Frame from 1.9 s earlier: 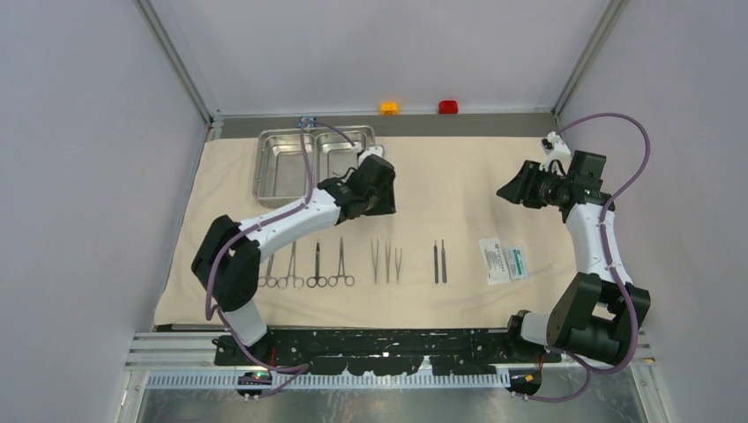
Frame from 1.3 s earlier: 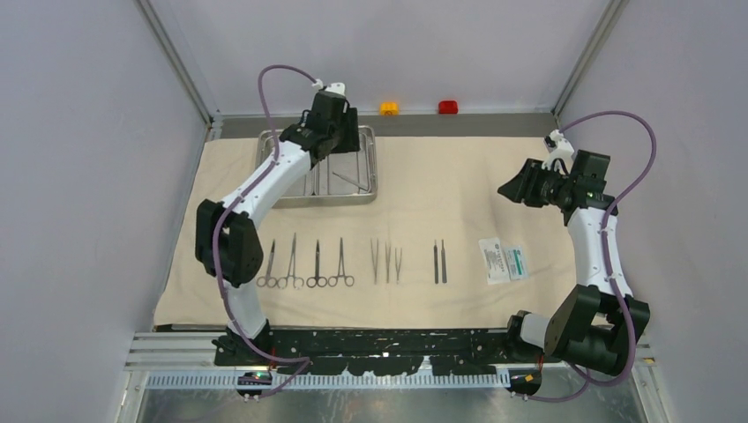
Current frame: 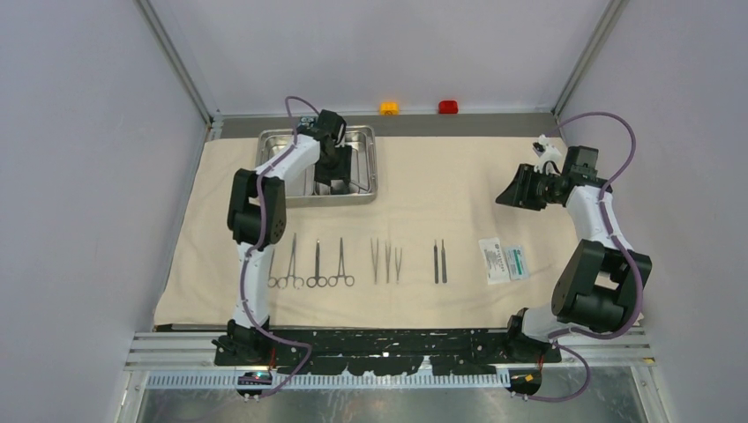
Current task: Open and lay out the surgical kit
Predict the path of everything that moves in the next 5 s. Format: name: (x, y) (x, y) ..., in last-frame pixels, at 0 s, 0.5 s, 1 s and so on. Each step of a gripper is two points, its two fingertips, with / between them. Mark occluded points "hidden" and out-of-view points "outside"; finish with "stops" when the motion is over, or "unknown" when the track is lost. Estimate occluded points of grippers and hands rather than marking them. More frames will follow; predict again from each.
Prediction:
robot's left gripper: (332, 185)/(349, 184) (333, 179)/(347, 180) (338, 186)/(342, 187) (340, 195)/(340, 195) (339, 193)/(340, 193) (344, 170)/(344, 170) (344, 171)/(347, 171) (331, 159)/(345, 165) (326, 182)/(339, 189) (327, 189)/(337, 195) (326, 194)/(334, 198)

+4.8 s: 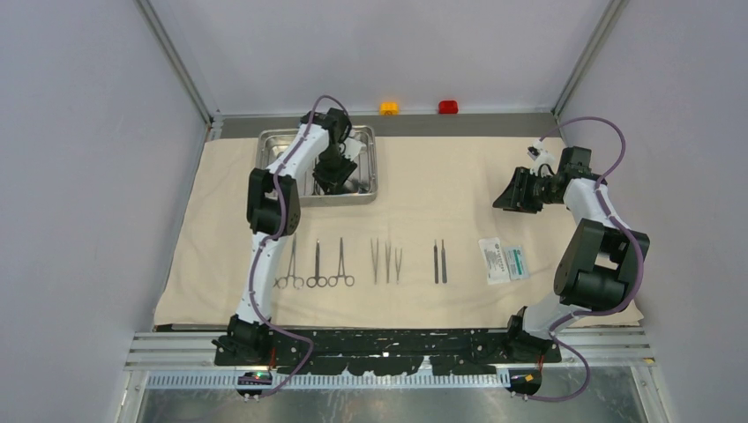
robot's left gripper: (327, 192)/(335, 197) (328, 193)/(333, 196) (333, 183)/(338, 185) (338, 169)/(342, 171) (338, 163)/(347, 165) (343, 180)/(348, 182) (353, 191)/(354, 191) (352, 194)/(353, 194) (352, 196)/(353, 196) (354, 194)/(355, 194) (355, 179)/(355, 180)

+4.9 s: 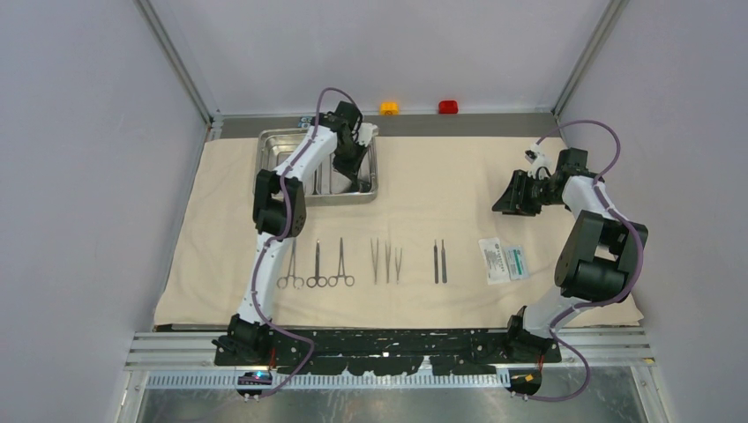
robot's left gripper: (355, 181)/(355, 181) (353, 172)/(353, 173) (356, 174)/(359, 175) (364, 192)/(365, 192) (366, 193)/(367, 194) (359, 170)/(360, 170) (349, 168)/(351, 169) (336, 181)/(337, 182) (330, 196)/(331, 196) stops

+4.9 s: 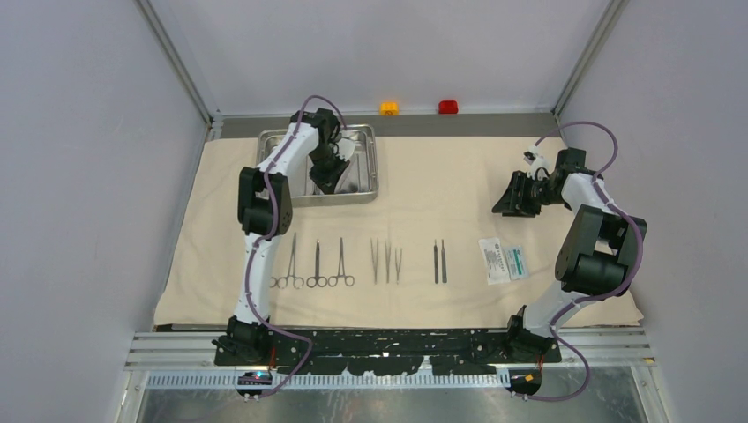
robot's left gripper: (331, 198)/(332, 198) (332, 200)/(332, 200) (334, 193)/(334, 193) (338, 175)/(339, 175) (339, 171)/(341, 171) (335, 170)/(344, 169) (341, 172)/(347, 171) (346, 173)/(349, 172) (345, 172)/(346, 172) (335, 163)/(336, 163) (340, 150)/(341, 150)
robot's right gripper: (493, 210)/(502, 213) (493, 210)/(502, 213) (494, 210)/(502, 213) (493, 211)/(502, 214) (494, 211)/(502, 214) (494, 211)/(503, 214) (494, 211)/(503, 214) (494, 211)/(503, 214) (494, 211)/(503, 214) (494, 209)/(503, 212) (487, 193)/(495, 196)

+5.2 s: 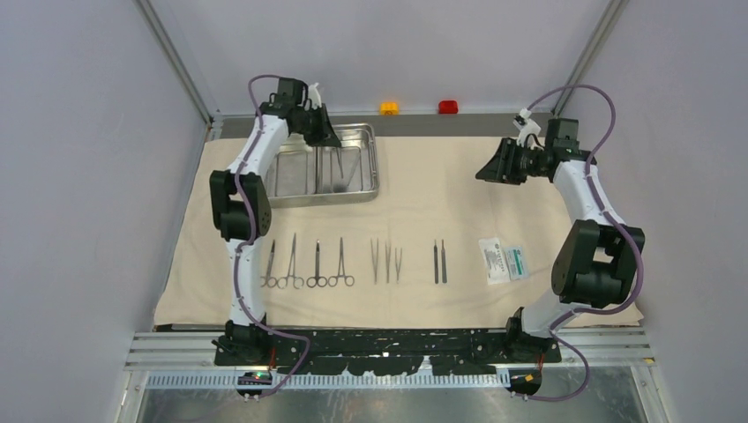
steel tweezers: (340, 161) (354, 169) (379, 204) (405, 239) (412, 258) (409, 262) stops
robot's left gripper: (341, 145)/(341, 145) (369, 159)/(370, 158) (411, 230)/(412, 230) (420, 240)/(421, 240) (413, 245)/(414, 245) (410, 246)/(411, 246) (410, 250)/(411, 250) (410, 251)/(414, 250) (410, 250)/(415, 250) (411, 243)/(417, 243) (387, 197)/(411, 201)
robot's right gripper: (477, 176)/(485, 178) (477, 176)/(485, 178) (489, 208)/(499, 210) (500, 216)/(511, 217) stops

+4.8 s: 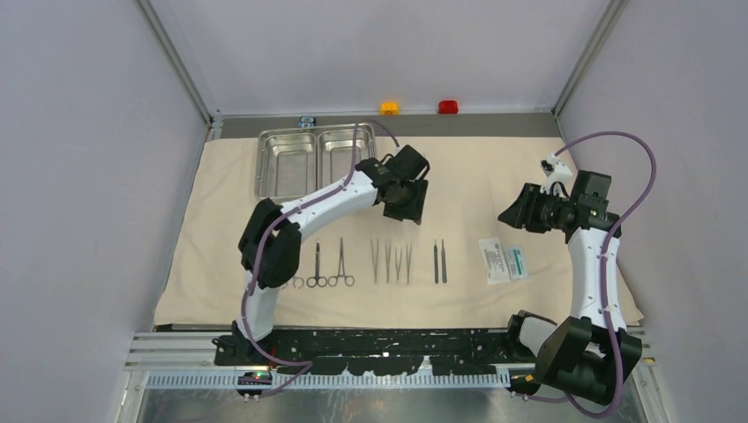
robot's left gripper: (403, 219)/(419, 221) (338, 159)/(358, 159) (343, 146)/(357, 148) (347, 151)/(360, 154) (352, 161)/(363, 164) (352, 161)/(359, 163) (341, 155)/(345, 156) (340, 151)/(344, 151) (340, 146)/(347, 146) stops
robot's right gripper: (500, 217)/(510, 218) (497, 198)/(507, 199) (495, 198)/(505, 199) (496, 200)/(506, 202) stops

